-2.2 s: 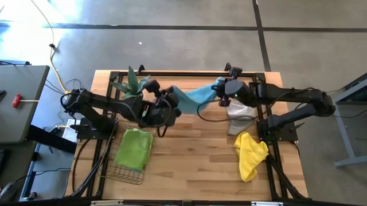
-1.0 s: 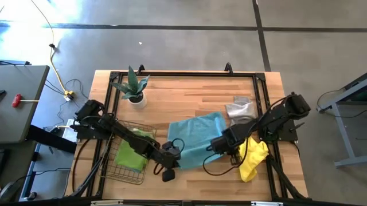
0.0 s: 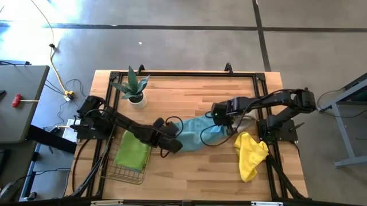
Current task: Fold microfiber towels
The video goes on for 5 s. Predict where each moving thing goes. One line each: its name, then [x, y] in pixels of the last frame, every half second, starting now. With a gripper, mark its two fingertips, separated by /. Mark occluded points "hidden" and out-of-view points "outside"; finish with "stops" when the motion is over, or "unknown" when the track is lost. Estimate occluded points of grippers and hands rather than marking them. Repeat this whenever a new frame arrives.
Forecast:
blue microfiber towel: [197, 132] [197, 130] [196, 127] [196, 126] [195, 126] [195, 126] [195, 125] [194, 125] [193, 125] [193, 124] [193, 120]
robot's left gripper: [177, 132]/[177, 132] [173, 126]/[173, 126] [172, 120]/[172, 120] [171, 117]/[171, 117] [170, 116]/[171, 118] [176, 120]/[178, 124] [172, 129]/[173, 132] [164, 127]/[165, 130] stops
robot's right gripper: [223, 123]/[223, 123] [222, 122]/[222, 122] [223, 117]/[223, 117] [221, 117]/[221, 117] [221, 114]/[220, 112] [223, 120]/[224, 114] [223, 132]/[223, 126] [221, 131]/[221, 125] [215, 129]/[216, 123] [218, 131]/[220, 125] [224, 119]/[224, 113]

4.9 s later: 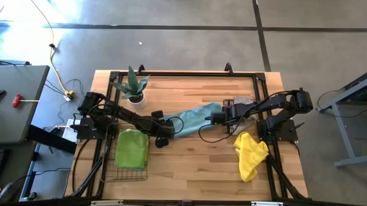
blue microfiber towel: [193, 120] [193, 120] [194, 120] [194, 120] [194, 119] [192, 119] [187, 121] [180, 124] [174, 127] stops
robot's left gripper: [164, 126]/[164, 130] [164, 127]/[165, 131] [167, 128]/[168, 131] [168, 128]/[169, 131] [168, 128]/[169, 131] [173, 129]/[174, 131] [179, 142]/[179, 144] [173, 151]/[173, 154] [169, 158]/[169, 161] [167, 161]/[167, 164] [167, 162]/[167, 165]
robot's right gripper: [224, 119]/[225, 113] [221, 127]/[223, 122] [224, 125]/[224, 119] [225, 123]/[226, 117] [225, 121]/[225, 119] [226, 113]/[226, 113] [213, 112]/[213, 112] [189, 121]/[189, 121] [172, 132]/[172, 132] [163, 133]/[163, 133] [166, 136]/[166, 131]

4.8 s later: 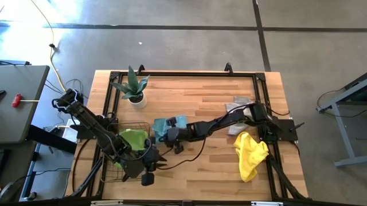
blue microfiber towel: [170, 129] [176, 128] [182, 128] [187, 127] [191, 124] stops
robot's left gripper: [167, 162]/[167, 165] [167, 162]/[167, 165] [167, 159]/[167, 162] [169, 145]/[169, 148] [182, 130]/[182, 133] [194, 125]/[194, 127] [183, 122]/[184, 125] [191, 125]/[191, 127] [177, 124]/[177, 126] [181, 120]/[182, 123] [182, 117]/[182, 120]
robot's right gripper: [165, 136]/[165, 135] [175, 130]/[175, 125] [184, 128]/[184, 123] [199, 122]/[198, 117] [200, 126]/[200, 121] stops

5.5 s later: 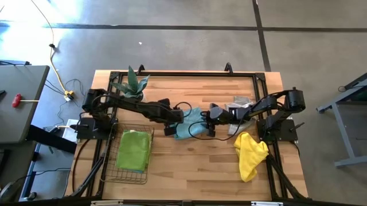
blue microfiber towel: [190, 124] [189, 123] [189, 123] [189, 123] [188, 123] [188, 123] [189, 124] [190, 125] [192, 127] [182, 126] [174, 127]
robot's left gripper: [171, 116]/[171, 119] [179, 121]/[180, 123] [178, 115]/[180, 119] [169, 114]/[174, 119] [167, 116]/[174, 121] [170, 116]/[178, 120] [171, 121]/[180, 123] [179, 124]/[186, 126] [181, 124]/[182, 124] [178, 124]/[178, 124] [171, 119]/[171, 119]
robot's right gripper: [200, 124]/[201, 119] [204, 118]/[206, 114] stops

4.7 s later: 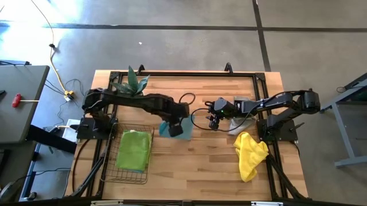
blue microfiber towel: [176, 125] [172, 128] [153, 149] [129, 170] [127, 171] [128, 165] [130, 159] [131, 154] [131, 151] stops
robot's left gripper: [177, 121]/[177, 121] [166, 121]/[166, 121] [151, 140]/[151, 141] [126, 168]/[126, 168] [119, 168]/[119, 168] [126, 151]/[126, 151] [134, 144]/[133, 144] [137, 136]/[134, 142] [155, 131]/[155, 140] [183, 141]/[185, 151] [189, 147]/[192, 156]

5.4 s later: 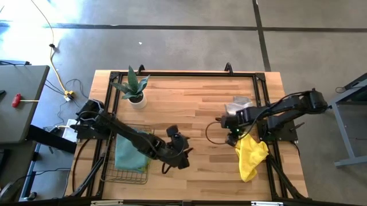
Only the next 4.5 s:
gray microfiber towel: [241, 116] [241, 116] [241, 116] [241, 116] [241, 116] [241, 116] [235, 122] [221, 132] [217, 135] [218, 139]
robot's left gripper: [190, 139]/[193, 148] [191, 135]/[194, 143] [192, 134]/[195, 143] [192, 134]/[195, 143] [192, 134]/[194, 143] [192, 134]/[195, 143] [194, 131]/[196, 139] [208, 131]/[209, 140] [216, 127]/[217, 137] [215, 123]/[216, 132]
robot's right gripper: [230, 140]/[232, 136] [234, 134]/[236, 129] [236, 131]/[240, 127] [239, 126]/[243, 122] [237, 127]/[242, 124] [240, 127]/[241, 125] [235, 131]/[235, 131] [230, 133]/[230, 133] [225, 129]/[225, 129] [222, 128]/[222, 128]

